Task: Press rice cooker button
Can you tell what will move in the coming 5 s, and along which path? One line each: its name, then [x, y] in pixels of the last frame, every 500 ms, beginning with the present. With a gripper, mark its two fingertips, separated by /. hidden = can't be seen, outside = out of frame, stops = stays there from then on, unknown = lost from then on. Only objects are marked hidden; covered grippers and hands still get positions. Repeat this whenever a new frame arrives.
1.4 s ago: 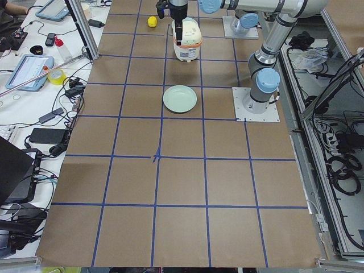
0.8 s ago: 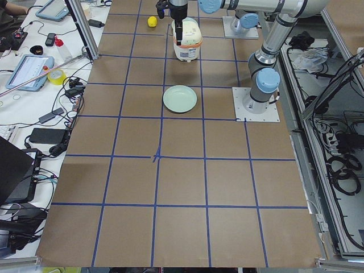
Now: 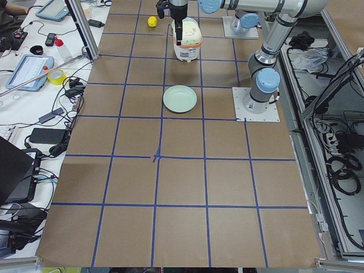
right gripper: outside outside outside outside [184, 11]/[184, 10] [184, 15]/[184, 14] [185, 20]/[185, 19] [185, 24]/[185, 23] outside outside outside

